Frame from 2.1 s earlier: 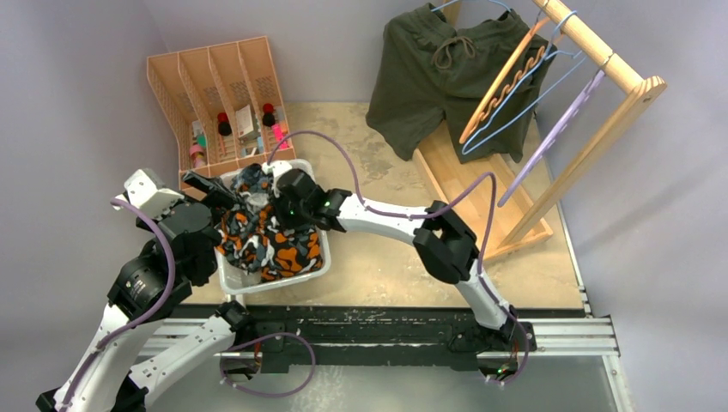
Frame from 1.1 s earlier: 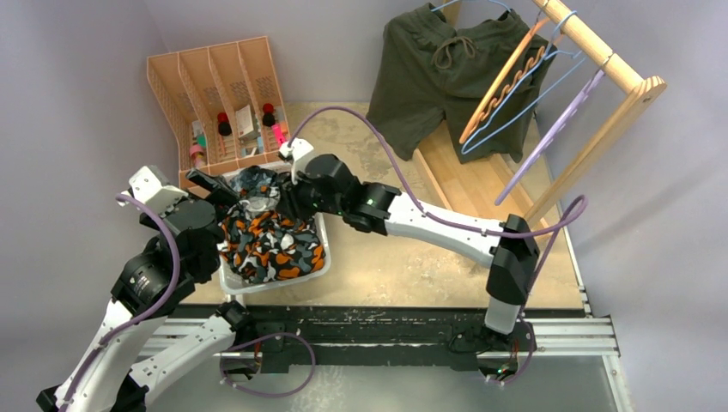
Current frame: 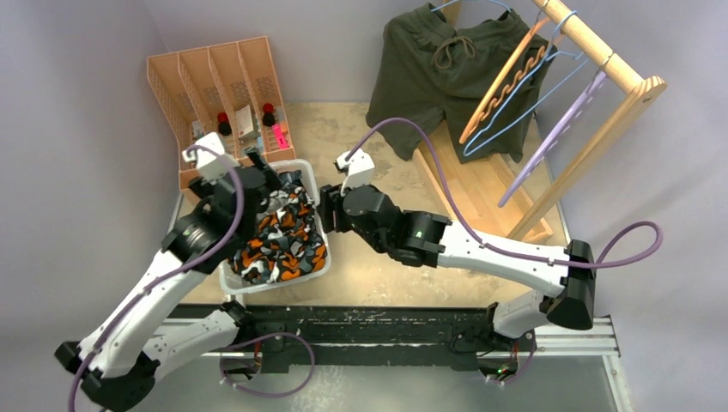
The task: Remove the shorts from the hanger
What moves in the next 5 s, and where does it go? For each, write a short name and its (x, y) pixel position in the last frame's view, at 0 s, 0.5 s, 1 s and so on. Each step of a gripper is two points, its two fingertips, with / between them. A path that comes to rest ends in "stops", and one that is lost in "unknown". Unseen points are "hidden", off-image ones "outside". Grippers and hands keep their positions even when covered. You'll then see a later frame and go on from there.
orange plastic hanger: (506, 77) (506, 77) (506, 77) (506, 77) (506, 77) (508, 77) (511, 77) (518, 75) (520, 76) stops
blue wire hanger: (524, 96) (524, 96) (524, 96) (524, 96) (524, 96) (525, 95) (528, 92) (532, 88) stops
purple plastic hanger: (554, 134) (554, 134) (554, 134) (554, 134) (554, 134) (559, 134) (563, 134) (565, 134) (564, 134) (565, 134) (571, 134)
robot's right gripper: (319, 206)/(340, 199) (358, 142)/(383, 143) (363, 44)/(394, 49) (397, 22)/(428, 30) (393, 15)/(423, 21) (410, 14)/(437, 22) (423, 13)/(446, 25) (428, 0)/(449, 16) (432, 1)/(439, 6) (434, 2)/(435, 3) outside

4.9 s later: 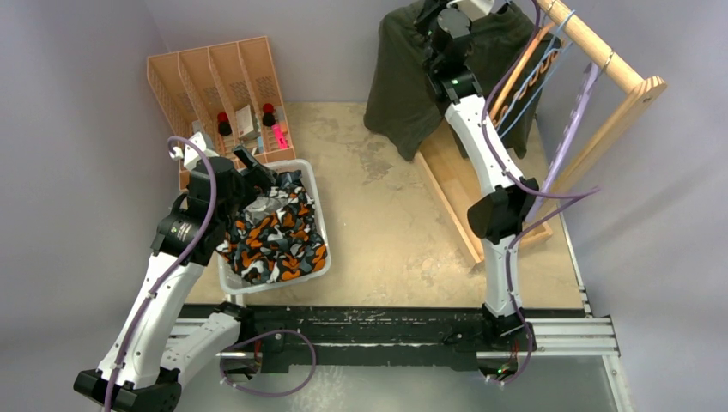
olive green shorts: (453, 75) (437, 81) (408, 99) (383, 117) (379, 134) (375, 150) (375, 151) (374, 151) (372, 162) (369, 175) (369, 181)
light blue wire hanger: (466, 7) hidden hidden (387, 57) (374, 73) (362, 87) (365, 88) (368, 89) (365, 96) (361, 104) (366, 107)
purple plastic hanger: (570, 134) (574, 136) (577, 140) (579, 144) (582, 147) (585, 150) stops
robot's left gripper: (239, 191)/(267, 171) (240, 191)/(268, 171) (240, 191)/(268, 171) (254, 183)/(282, 167) (310, 170)/(332, 164) (337, 173)/(347, 172) (335, 168)/(349, 167) (343, 160)/(347, 160) (338, 167)/(339, 167) (337, 183)/(338, 183) (328, 197)/(329, 198)
robot's right gripper: outside (417, 3)/(419, 4) (378, 48)/(379, 48) (357, 95)/(358, 95) (350, 126)/(350, 126) (346, 128)/(347, 128) (345, 128)/(345, 128) (349, 129)/(349, 129) (345, 133)/(345, 133) (346, 135)/(346, 135) (355, 122)/(355, 122)

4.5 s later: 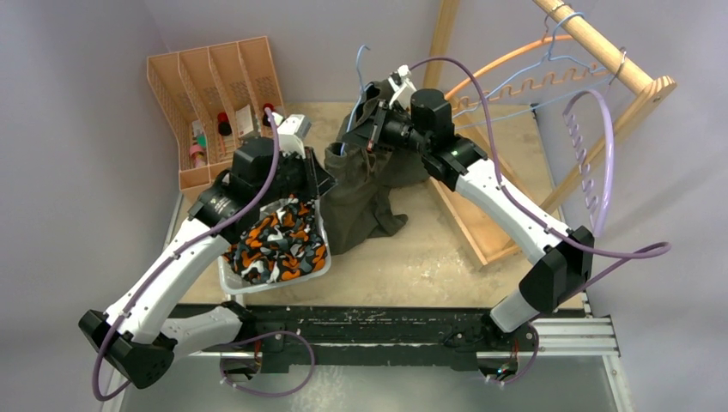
olive green shorts: (369, 175) (369, 181) (369, 188) (384, 168) (387, 174) stops
light blue wire hanger: (361, 105) (367, 107) (373, 109) (368, 113) (353, 208) (353, 211) (353, 211) (349, 202) (340, 185) (332, 168) (327, 168)
orange plastic hanger: (518, 68) (520, 69) (523, 71) (521, 68) (521, 75) (514, 71) (523, 64) (521, 65) (518, 68) (515, 71) (514, 82)
purple plastic hanger: (588, 150) (589, 151) (589, 151) (578, 142) (562, 126) (555, 117) (580, 120) (580, 123) (569, 128) (559, 134) (565, 136)
robot's left gripper: (337, 184)/(337, 184) (327, 200)/(328, 201) (327, 209)/(327, 209) (310, 188)/(334, 187) (308, 174)/(332, 170) (243, 173)/(267, 159) (235, 178)/(260, 162) (232, 179)/(257, 163) (232, 180)/(258, 164) (264, 171)/(289, 156) (299, 153)/(316, 143)
robot's right gripper: (346, 135)/(346, 135) (356, 120)/(356, 120) (361, 109)/(361, 109) (376, 111)/(376, 111) (370, 132)/(370, 132) (342, 202)/(358, 194) (335, 227)/(350, 216) (341, 219)/(342, 218) (337, 205)/(337, 205) (326, 176)/(326, 176) (320, 182)/(320, 182)

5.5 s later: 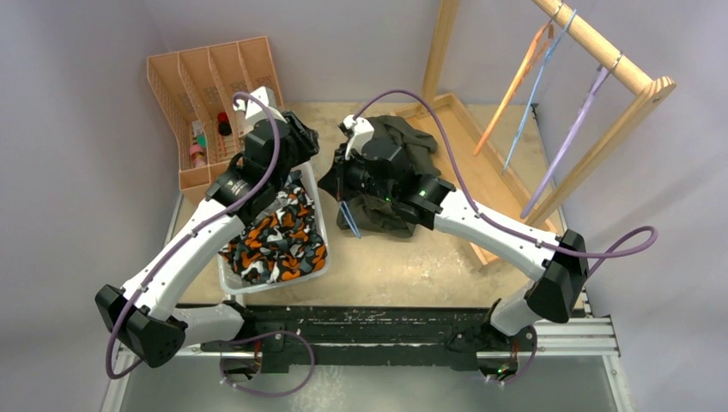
light blue wire hanger: (325, 168) (328, 157) (326, 142) (325, 137) (321, 128) (334, 92) (349, 59) (350, 54) (346, 53) (341, 56) (330, 62)
orange plastic hanger: (516, 84) (518, 84) (517, 79) (515, 70) stops
purple plastic hanger: (565, 139) (558, 134) (554, 129) (563, 122) (568, 117) (573, 118) (573, 117) (565, 119) (559, 122) (555, 127) (555, 131)
robot's left gripper: (305, 138)/(314, 133) (308, 128)/(308, 128) (313, 103)/(313, 103) (319, 100)/(320, 100) (314, 94)/(314, 94) (296, 91)/(327, 91) (258, 104)/(297, 102) (291, 106)/(317, 107) (317, 106)/(318, 106) (321, 117)/(321, 117) (316, 114)/(316, 114)
robot's right gripper: (319, 184)/(319, 184) (312, 181)/(320, 177) (316, 197)/(332, 185) (294, 203)/(304, 197) (281, 201)/(284, 200) (286, 181)/(286, 181) (287, 137)/(287, 137) (290, 137)/(290, 137) (290, 140)/(290, 140) (291, 141)/(291, 141) (289, 148)/(302, 148)

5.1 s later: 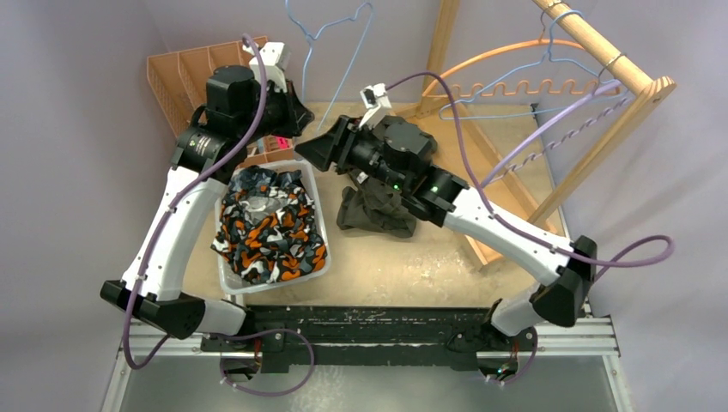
light blue wire hanger: (328, 64) (326, 92) (332, 122) (334, 127) (338, 130) (344, 124) (345, 122) (345, 124) (375, 83) (405, 42) (441, 37)
robot's left gripper: (312, 115)/(312, 115) (311, 136)/(311, 136) (313, 159)/(313, 159) (315, 165)/(315, 165) (310, 165)/(320, 170) (297, 186)/(313, 192) (309, 190)/(313, 191) (311, 186)/(311, 186) (323, 141)/(323, 141) (360, 110)/(360, 110) (406, 90)/(406, 90)
robot's right gripper: (298, 147)/(312, 146) (323, 105)/(340, 100) (329, 92)/(345, 82) (321, 92)/(332, 84) (330, 90)/(330, 90) (337, 86)/(337, 86) (340, 83)/(340, 83) (338, 88)/(339, 87) (359, 110)/(379, 96) (386, 173)/(400, 154) (399, 186)/(412, 169)

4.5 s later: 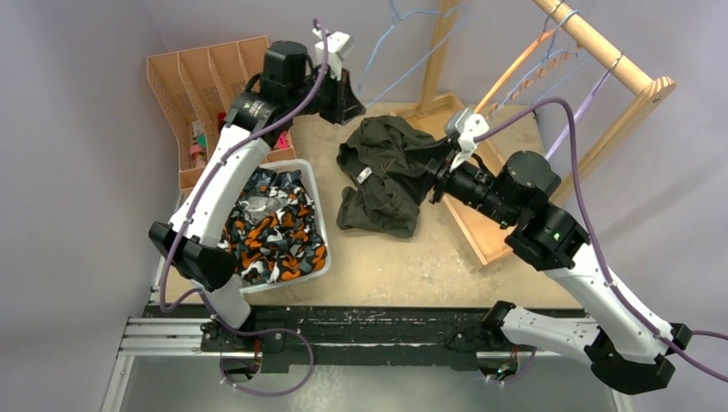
light blue wire hanger: (407, 40) (443, 37) (476, 35) (485, 44) (443, 50) (430, 43) (435, 44) (454, 44) (468, 40) (474, 39) (482, 44)
robot's left gripper: (366, 110)/(366, 110) (409, 87)/(409, 87) (435, 96)/(435, 96) (444, 106)/(444, 106) (402, 119)/(402, 119) (390, 119)/(390, 119) (390, 117)/(390, 117) (381, 103)/(403, 114) (354, 96)/(381, 107) (349, 98)/(378, 108) (347, 99)/(377, 110)
robot's right gripper: (387, 169)/(401, 152) (401, 188)/(413, 171) (415, 189)/(428, 173) (423, 175)/(433, 164) (418, 80)/(435, 83) (383, 71)/(393, 75) (396, 65)/(396, 65) (417, 49)/(417, 49) (449, 27)/(449, 27) (450, 24)/(450, 24) (460, 27)/(460, 27)

